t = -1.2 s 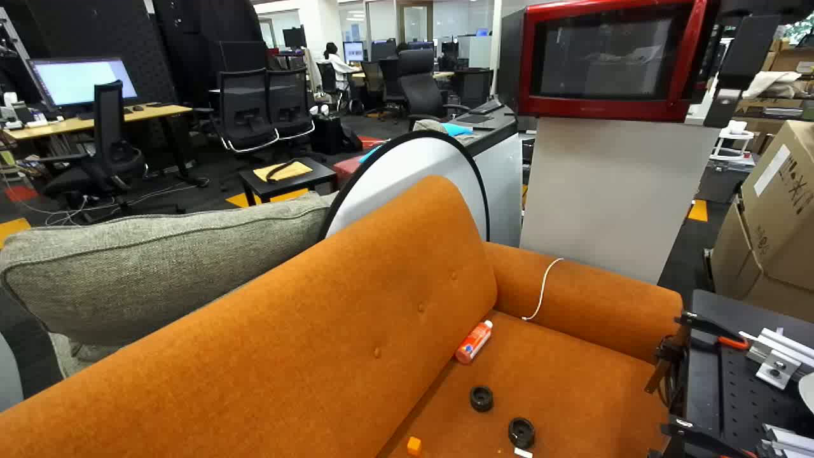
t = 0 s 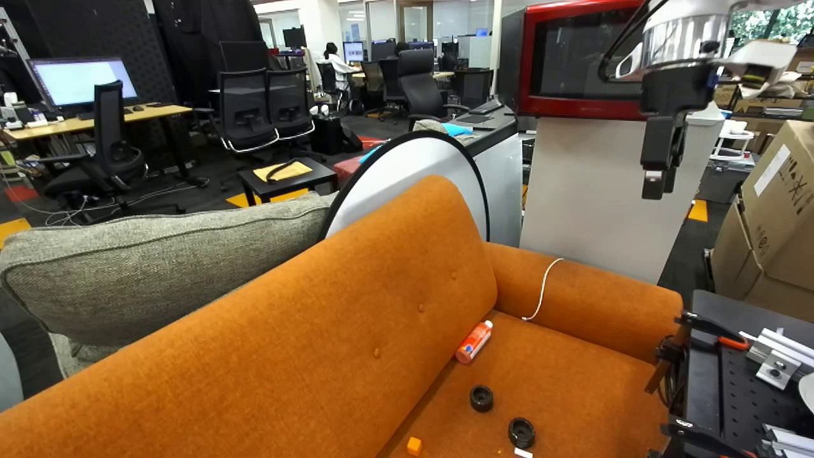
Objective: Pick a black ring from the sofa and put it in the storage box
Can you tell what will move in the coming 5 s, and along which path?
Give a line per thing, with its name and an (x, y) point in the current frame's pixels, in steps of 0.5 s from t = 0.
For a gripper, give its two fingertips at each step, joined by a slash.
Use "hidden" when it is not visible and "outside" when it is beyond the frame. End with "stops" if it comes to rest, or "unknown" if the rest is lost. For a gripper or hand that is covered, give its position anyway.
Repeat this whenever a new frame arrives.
gripper: (661, 190)/(651, 197) (649, 208)/(637, 216) (644, 237)/(634, 248) (639, 304)/(627, 321) (638, 299)/(627, 315) (623, 317)/(609, 336) (586, 348)/(568, 370) (584, 346)/(566, 368) (566, 361)/(548, 386) (558, 375)/(539, 399) (560, 385)/(542, 411)

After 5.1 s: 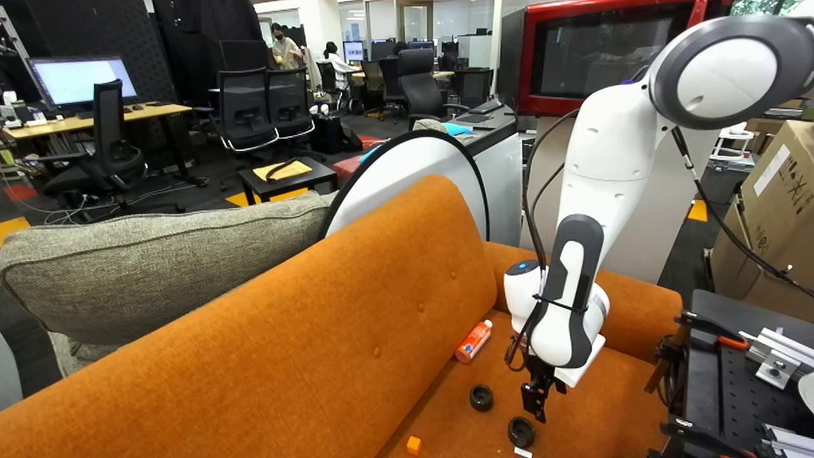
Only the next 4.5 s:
black ring: (521, 433) (521, 433) (521, 433) (521, 433) (522, 432) (523, 429) (519, 422) (488, 412) (464, 406) hidden
gripper: (559, 391)/(542, 418) (548, 399)/(531, 426) (543, 399)/(527, 426) (544, 399)/(528, 427) (542, 402)/(527, 429) (537, 407)/(527, 423) (530, 411)/(527, 415) (493, 386)/(490, 390) (474, 424)/(472, 430) outside

